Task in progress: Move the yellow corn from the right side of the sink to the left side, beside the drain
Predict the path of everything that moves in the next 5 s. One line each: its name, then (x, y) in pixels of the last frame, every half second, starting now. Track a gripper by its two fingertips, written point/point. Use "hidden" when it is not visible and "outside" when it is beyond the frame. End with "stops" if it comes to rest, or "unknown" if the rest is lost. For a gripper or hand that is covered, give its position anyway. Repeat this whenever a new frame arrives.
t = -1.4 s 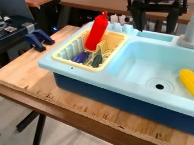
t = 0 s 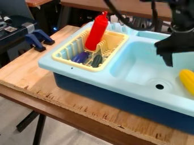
yellow corn: (190, 82) (190, 82) (191, 83) (192, 84) (193, 84) (193, 79) (192, 80) (181, 79) (166, 64) (151, 64) (146, 72)
black robot gripper: (170, 67)/(193, 65) (174, 74)/(193, 71) (178, 82)/(193, 77) (183, 90)/(193, 84) (187, 90)/(193, 86) (187, 83)/(193, 83) (183, 82)/(193, 84) (170, 80)/(191, 84) (156, 64)/(177, 70) (143, 64)/(161, 70) (138, 72)/(156, 77)

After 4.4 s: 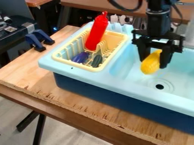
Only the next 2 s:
yellow corn: (152, 62) (147, 70) (143, 76) stops
black robot gripper: (144, 62)/(162, 68) (139, 71)/(157, 76) (136, 77)/(153, 82) (134, 78)/(155, 82) (135, 64)/(158, 69)

